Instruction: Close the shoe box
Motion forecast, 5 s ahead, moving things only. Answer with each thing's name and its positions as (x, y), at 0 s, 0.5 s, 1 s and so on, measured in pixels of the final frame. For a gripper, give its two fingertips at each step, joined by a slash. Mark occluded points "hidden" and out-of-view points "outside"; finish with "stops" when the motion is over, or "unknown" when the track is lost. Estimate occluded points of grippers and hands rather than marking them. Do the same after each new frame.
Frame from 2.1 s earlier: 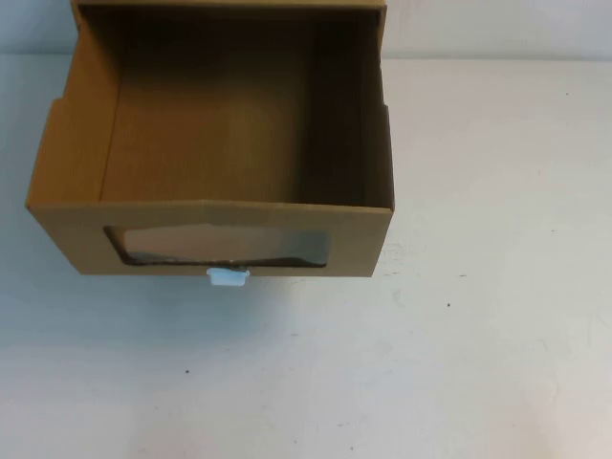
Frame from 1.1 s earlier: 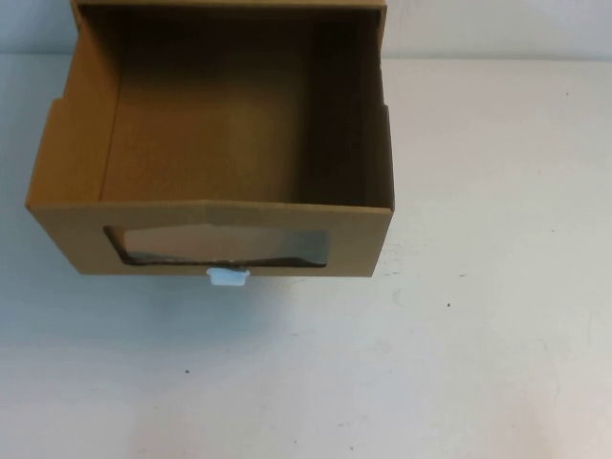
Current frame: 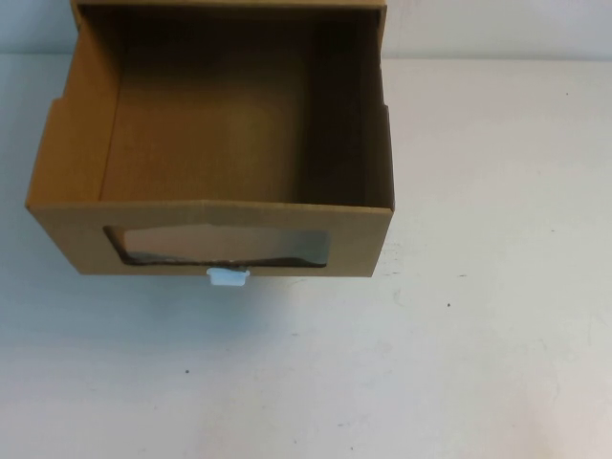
brown cardboard shoe box drawer: (218, 145) (218, 145) (218, 145) (218, 145) (218, 145) (219, 147) (219, 147) (219, 147) (219, 147) (220, 143) (223, 128)
right gripper: outside outside outside outside outside outside outside (546, 298)/(544, 274) (324, 347)/(311, 322) (246, 312)/(232, 290) (231, 274)/(218, 253)

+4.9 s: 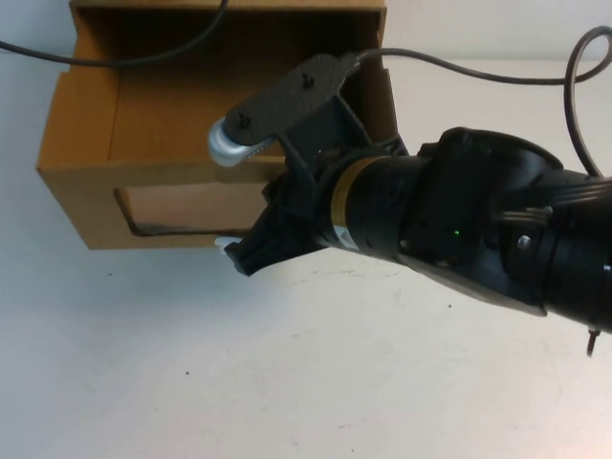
brown cardboard shoe box drawer: (223, 128) (222, 128) (219, 117) (225, 90) (225, 87) (226, 83) (226, 81) (227, 77) (227, 73) stops
right gripper: (240, 271)/(227, 250) (195, 287)/(182, 265) (133, 235)/(122, 215) (148, 149)/(139, 129) (192, 109)/(184, 88) (236, 69)/(229, 47) (235, 77)/(228, 54) (236, 75)/(229, 53) (235, 58)/(229, 37) (234, 42)/(229, 21) (246, 42)/(241, 17)

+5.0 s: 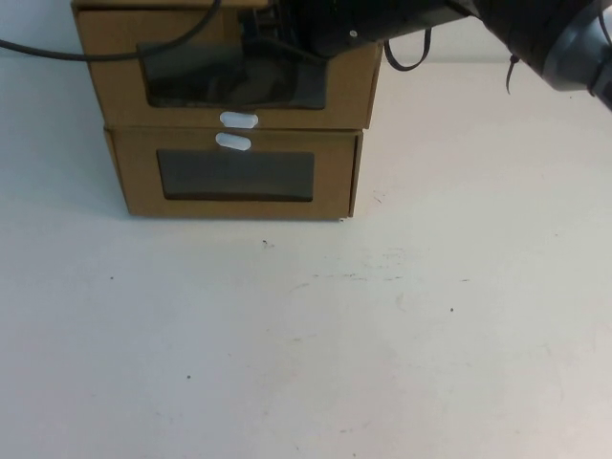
right gripper: (246, 42)/(241, 17) (209, 92)/(203, 73) (221, 77)/(215, 56) (223, 77)/(216, 55) (228, 52)/(219, 32) (333, 61)/(320, 33) outside outside (586, 391)/(598, 370) (587, 398)/(596, 378) outside

